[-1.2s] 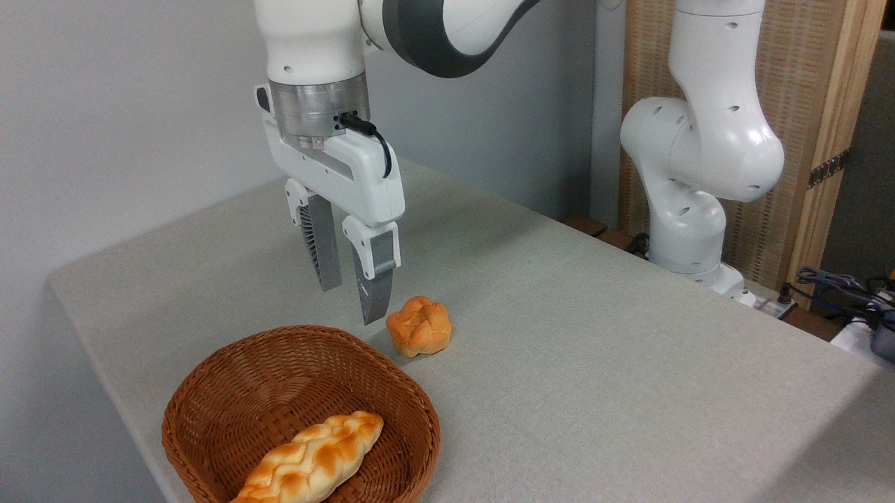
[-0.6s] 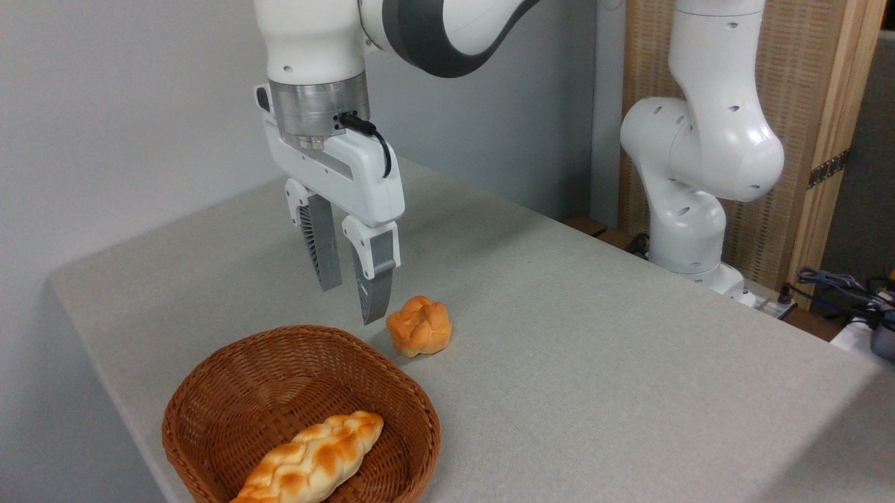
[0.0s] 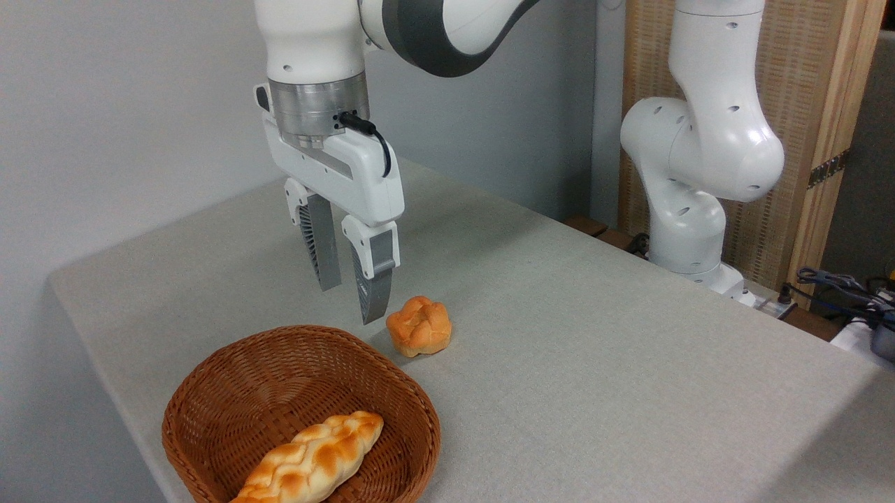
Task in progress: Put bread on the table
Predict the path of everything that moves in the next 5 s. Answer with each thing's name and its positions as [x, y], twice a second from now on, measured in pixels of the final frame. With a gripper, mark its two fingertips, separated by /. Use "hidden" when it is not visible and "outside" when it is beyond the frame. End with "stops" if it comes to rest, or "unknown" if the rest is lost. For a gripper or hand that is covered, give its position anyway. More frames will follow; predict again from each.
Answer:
long braided bread loaf: [308, 461] [308, 461] [308, 461] [308, 461] [308, 461] [308, 461] [302, 465] [297, 462] [296, 454] [304, 413] [376, 345]
robot gripper: [330, 288]/[373, 321] [328, 288]/[371, 322] [325, 289]/[369, 322] [323, 289]/[366, 323] [284, 348]/[333, 387] [296, 437]/[348, 476] [293, 448]/[346, 492] [292, 445]/[339, 490] [297, 442]/[323, 467] [307, 399]/[330, 418] [376, 333]/[400, 349]

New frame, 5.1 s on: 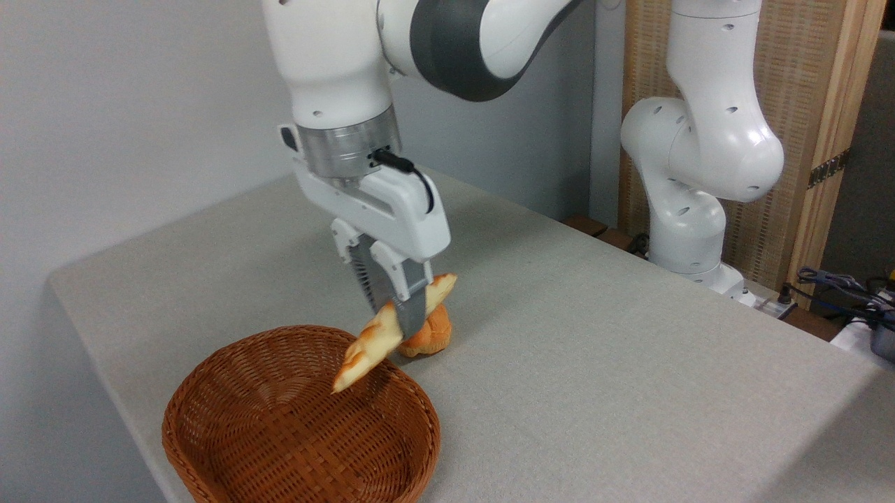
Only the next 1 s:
long braided bread loaf: [390, 331] [457, 307] [477, 344]
robot gripper: [390, 320]/[414, 335] [454, 300]/[478, 316] [445, 296]/[487, 327]

